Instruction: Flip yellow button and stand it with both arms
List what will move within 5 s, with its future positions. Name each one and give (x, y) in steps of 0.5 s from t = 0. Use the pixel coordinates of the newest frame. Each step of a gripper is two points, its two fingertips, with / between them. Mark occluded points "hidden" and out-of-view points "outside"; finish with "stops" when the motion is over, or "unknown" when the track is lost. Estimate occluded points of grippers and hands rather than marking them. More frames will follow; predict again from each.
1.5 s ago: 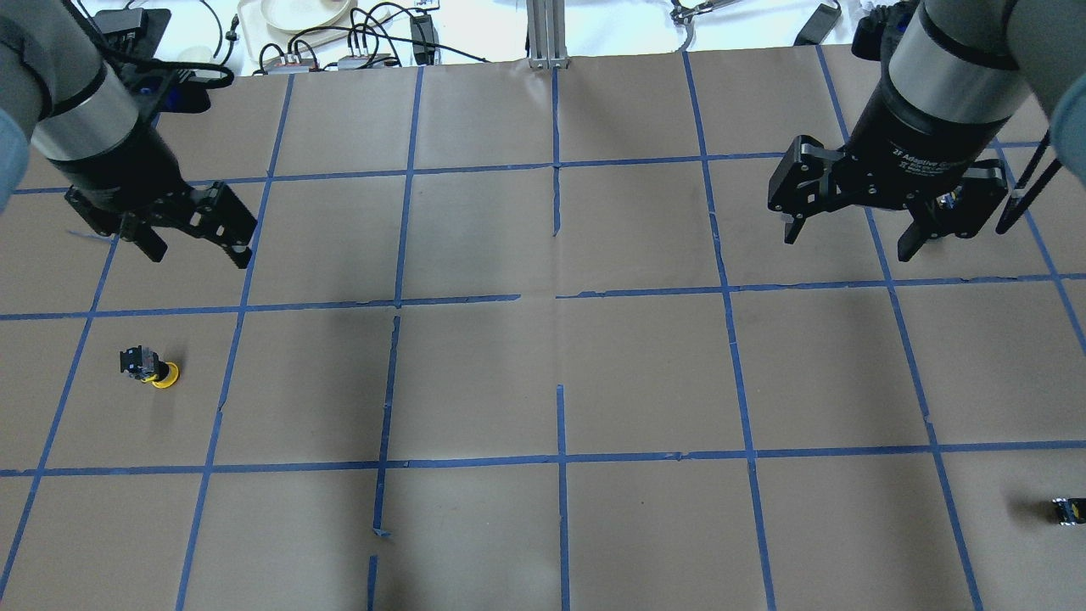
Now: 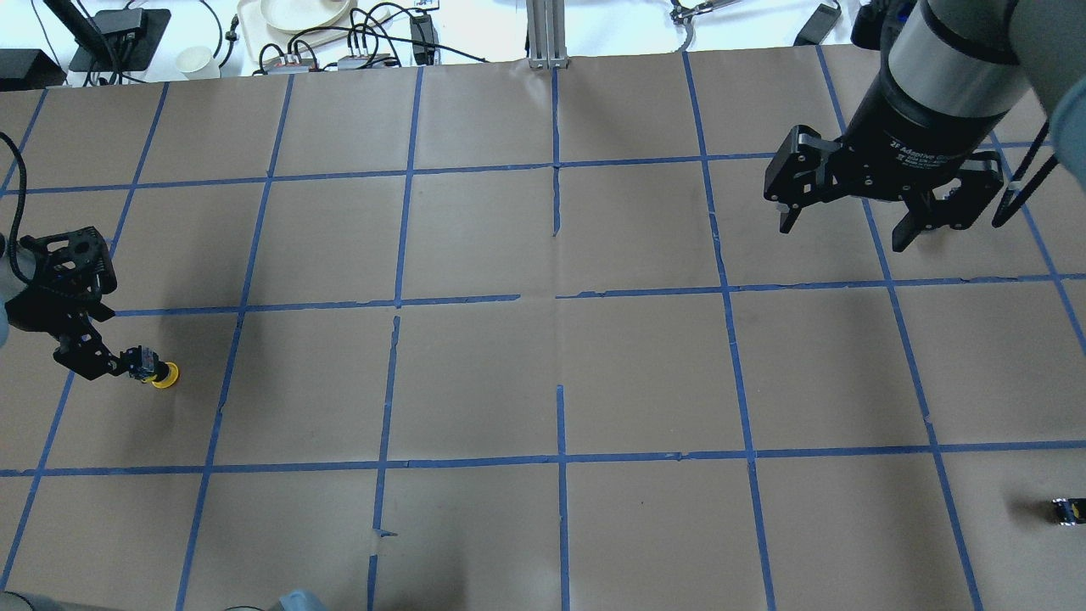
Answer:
yellow push button: (149, 367) (149, 367) (149, 367) (150, 366) (181, 351) (239, 325) (297, 299) (395, 261) (506, 209) (570, 177) (584, 168)
robot's left gripper: (106, 318)/(121, 367) (131, 337)/(145, 386) (133, 338)/(146, 383) (133, 340)/(142, 375) (136, 336)/(141, 359) (171, 311)/(178, 332) (237, 287)/(249, 299) (374, 255)/(388, 251) (484, 215)/(497, 194) (550, 189)/(561, 156) (559, 184)/(569, 151)
robot's right gripper: (789, 226)/(893, 242) (789, 226)/(892, 243) (788, 227)/(891, 243) (791, 229)/(894, 244) (787, 234)/(890, 250) (784, 244)/(886, 261) (767, 239)/(865, 264) (707, 187)/(784, 249) (680, 135)/(737, 221) (643, 94)/(688, 197) (623, 74)/(657, 186)

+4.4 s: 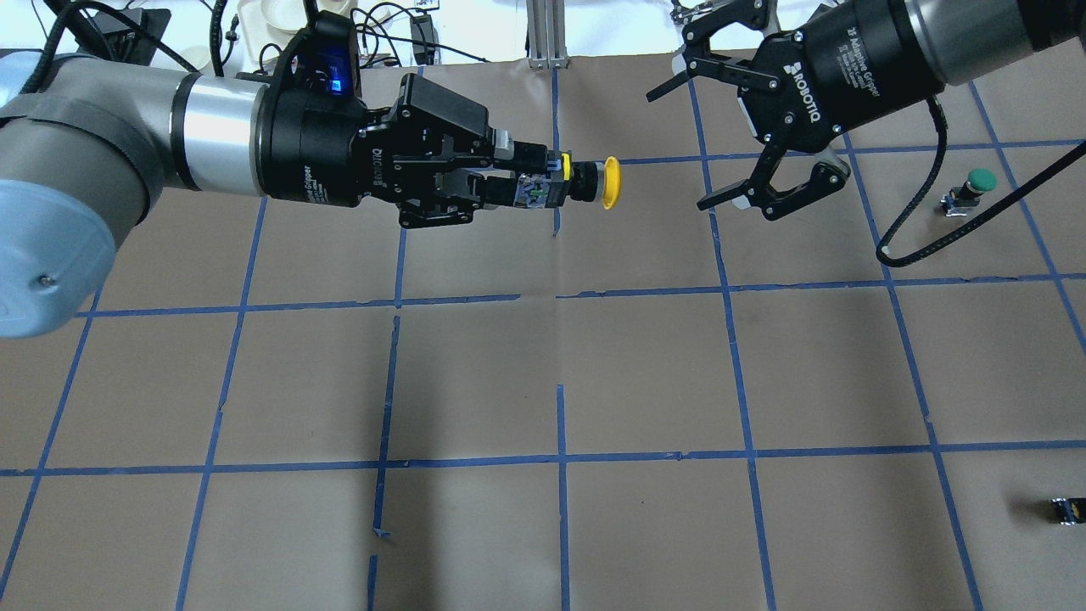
yellow push button: (565, 180) (581, 170) (585, 168) (587, 168) (587, 168) (587, 168) (597, 170) (638, 173) (679, 176) (759, 217) (846, 264)
robot's left gripper: (537, 194)/(548, 164) (558, 184)/(568, 151) (559, 184)/(570, 151) (559, 182)/(570, 150) (560, 183)/(570, 150) (560, 183)/(570, 150) (560, 184)/(571, 151) (543, 196)/(562, 125) (509, 207)/(545, 144) (415, 233)/(475, 202) (296, 230)/(374, 227)
robot's right gripper: (653, 108)/(702, 205) (628, 73)/(664, 184) (616, 107)/(648, 218) (613, 142)/(644, 255) (604, 125)/(630, 238) (601, 126)/(622, 230) (598, 158)/(609, 211) (600, 160)/(611, 211) (663, 157)/(675, 205) (784, 216)/(810, 245) (860, 258)/(891, 264)

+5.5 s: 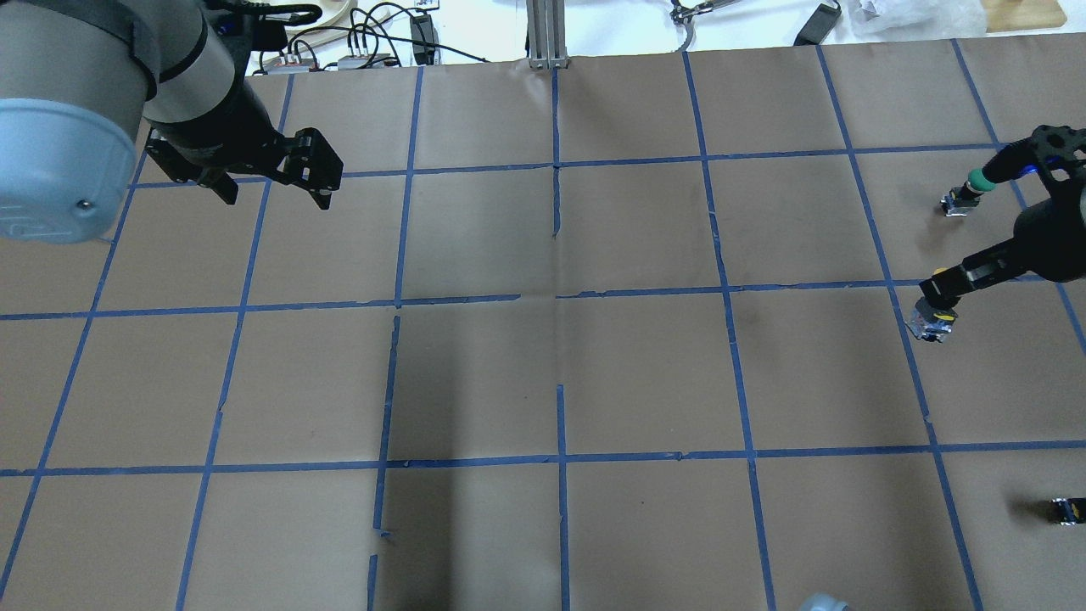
yellow push button: (935, 312) (973, 321) (997, 316) (1001, 321) (1005, 326) (1007, 329) stops
robot's right gripper: (922, 286)/(948, 276) (972, 309)/(990, 288) (996, 307)/(1007, 282) (1008, 309)/(1015, 283) (1006, 321)/(1010, 293) (1008, 329)/(1012, 301) (1023, 342)/(1035, 281) (1061, 322)/outside outside (1081, 260)/outside (960, 215)/(1056, 227)

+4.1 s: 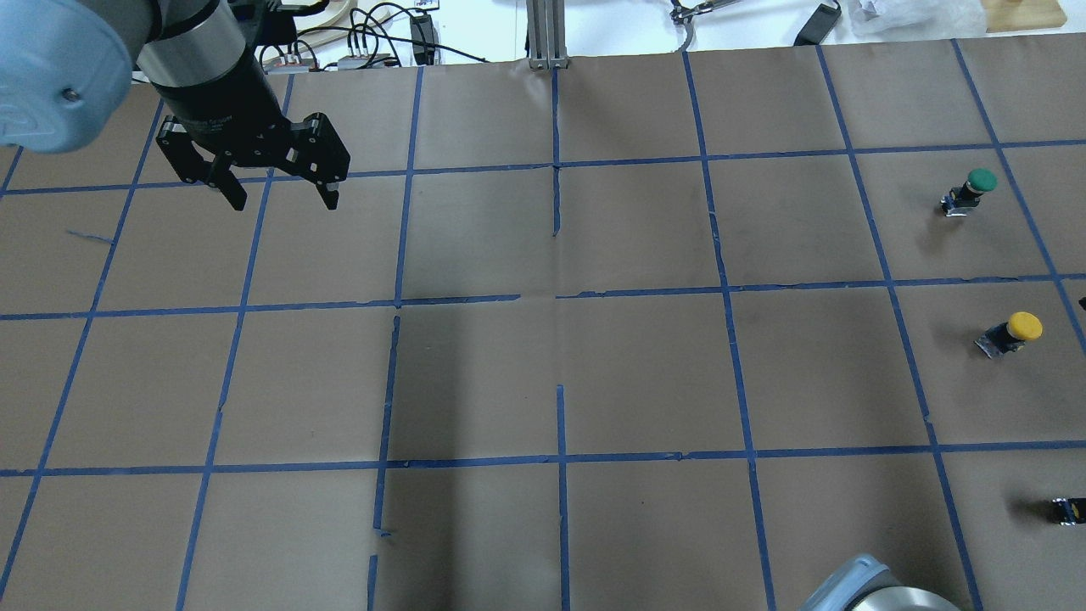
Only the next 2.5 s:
robot's left gripper: (246, 203)/(330, 202) (241, 193)/(327, 192) (230, 193)/(318, 193) (215, 194)/(304, 193) stops
robot's right gripper: outside (1068, 252)/outside (944, 213)/(1042, 227) (830, 231)/(930, 246) (791, 257)/(892, 271) (787, 265)/(888, 279)

